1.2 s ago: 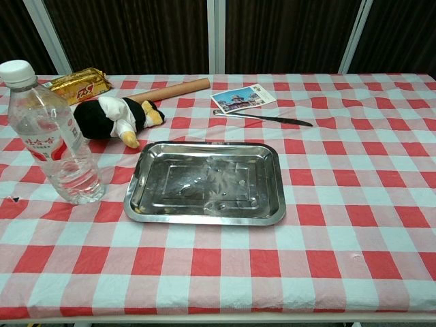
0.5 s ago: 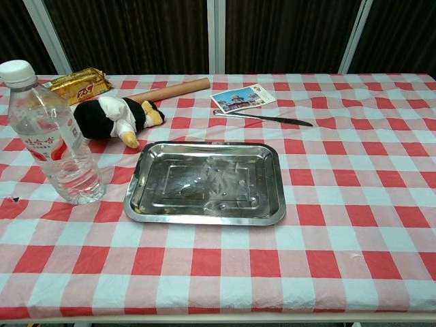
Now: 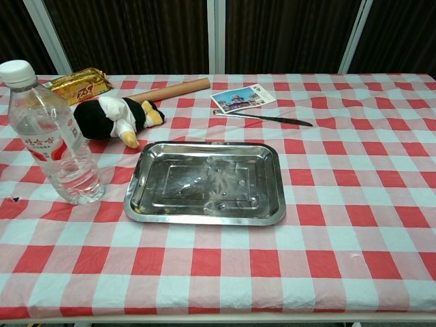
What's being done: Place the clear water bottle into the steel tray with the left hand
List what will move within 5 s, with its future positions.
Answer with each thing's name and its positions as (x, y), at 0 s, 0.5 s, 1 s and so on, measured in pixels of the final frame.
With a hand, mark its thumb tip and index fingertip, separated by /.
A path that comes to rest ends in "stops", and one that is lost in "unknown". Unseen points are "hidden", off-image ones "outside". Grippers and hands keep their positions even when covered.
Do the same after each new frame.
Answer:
clear water bottle: (54, 138) (54, 138) (57, 137) (75, 134) (56, 134) (58, 89) (57, 17) (61, 9) (68, 39) (58, 22) (42, 20)
black and silver five-fingered robot hand: outside (6, 138)/(5, 84) (52, 150)/(53, 87) (71, 143)/(60, 94) (76, 132)/(75, 99) (77, 76)/(66, 56) (76, 6)/(60, 0) outside (88, 24)/(76, 2) (80, 6)/(65, 0) (63, 6)/(50, 0)

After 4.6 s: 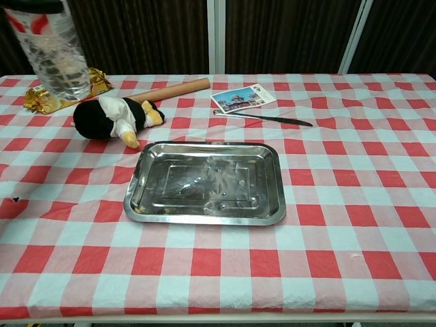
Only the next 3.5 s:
clear water bottle: (39, 20) (42, 20) (113, 69) (159, 111) (169, 129) (184, 134) (190, 136) (190, 136)
black and silver five-fingered robot hand: (63, 6)/(49, 0) (63, 6)/(50, 0) (136, 62)/(122, 37) (183, 110)/(171, 73) (192, 130)/(188, 93) (196, 128)/(190, 76) (180, 51)/(174, 17) outside

